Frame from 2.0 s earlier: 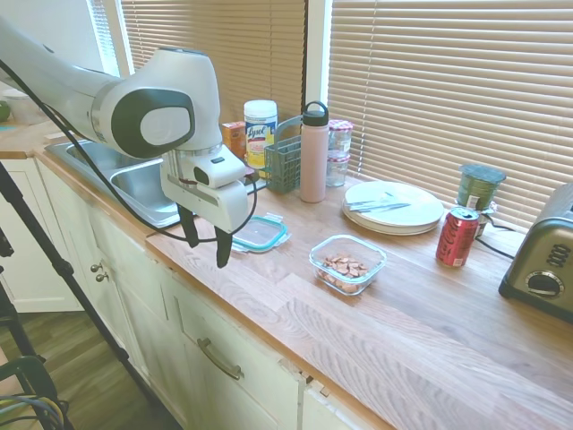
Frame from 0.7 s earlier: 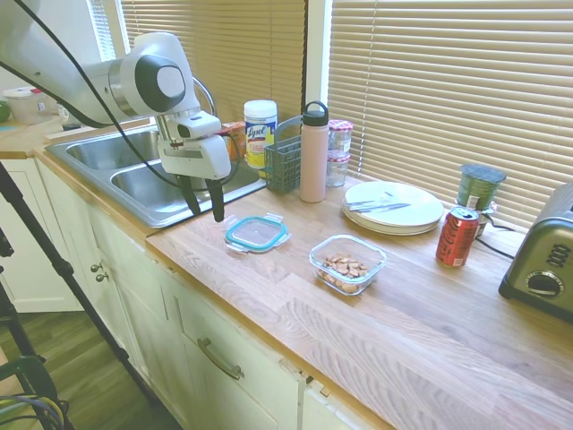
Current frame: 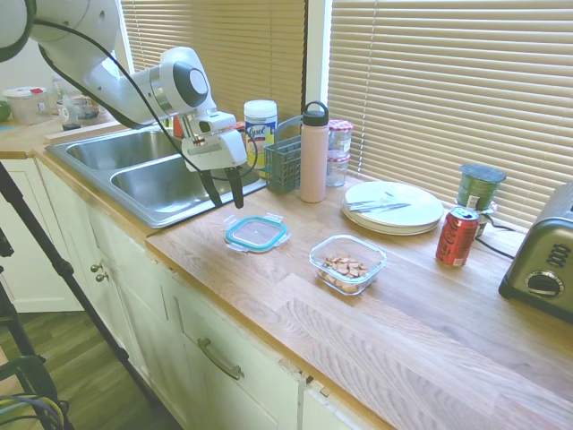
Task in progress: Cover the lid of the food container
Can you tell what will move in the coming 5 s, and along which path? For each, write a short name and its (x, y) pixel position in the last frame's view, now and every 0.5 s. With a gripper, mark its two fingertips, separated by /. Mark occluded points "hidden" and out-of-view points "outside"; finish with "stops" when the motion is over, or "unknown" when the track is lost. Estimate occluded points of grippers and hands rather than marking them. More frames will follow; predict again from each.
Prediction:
clear lid with teal rim: (256, 233) (256, 233) (256, 233) (256, 233) (257, 233) (260, 235) (264, 237) (263, 234) (263, 231) (261, 222) (257, 207)
gripper: (239, 203)/(219, 203) (246, 208)/(226, 208) (249, 213)/(230, 213) (251, 218)/(232, 218) (255, 220)/(236, 220) (254, 220)/(237, 221) (250, 224)/(241, 225) (247, 226)/(245, 226) (247, 219)/(247, 219) (246, 194)/(246, 194) (252, 176)/(252, 176)

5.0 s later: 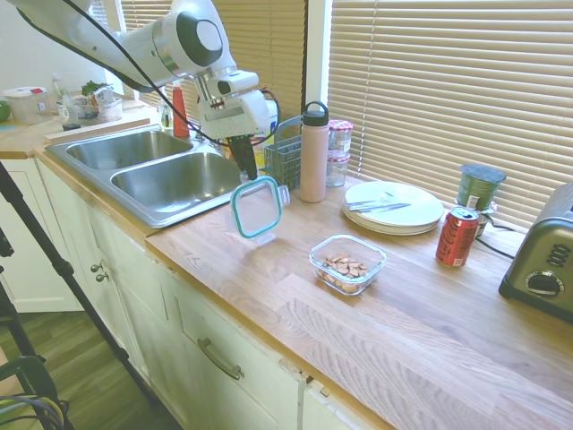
clear lid with teal rim: (257, 207) (261, 201) (276, 194) (281, 194) (287, 197) (295, 201) (302, 207) (308, 214) (315, 216) (324, 220) (333, 229)
gripper: (252, 176)/(252, 176) (258, 167)/(258, 167) (273, 160)/(273, 160) (280, 159)/(280, 159) (284, 161)/(284, 161) (293, 163)/(293, 163) (302, 173)/(302, 173) (309, 178)/(309, 178) (317, 183)/(317, 183) (332, 187)/(332, 187) (353, 203)/(353, 203)

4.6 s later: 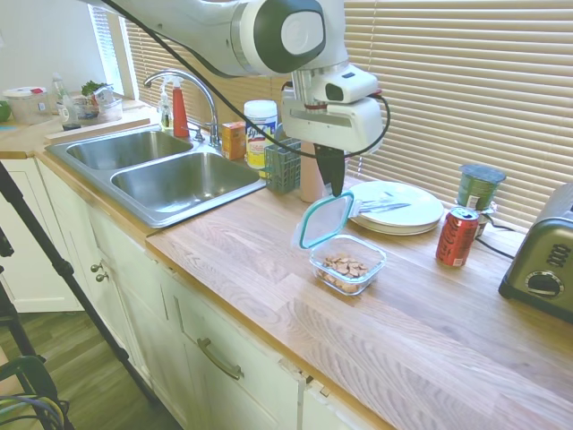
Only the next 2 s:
clear lid with teal rim: (326, 220) (334, 232) (343, 243) (345, 250) (346, 255)
gripper: (335, 190)/(335, 190) (355, 209)/(355, 209) (373, 232)/(373, 232) (377, 256)/(377, 256) (377, 266)/(377, 266)

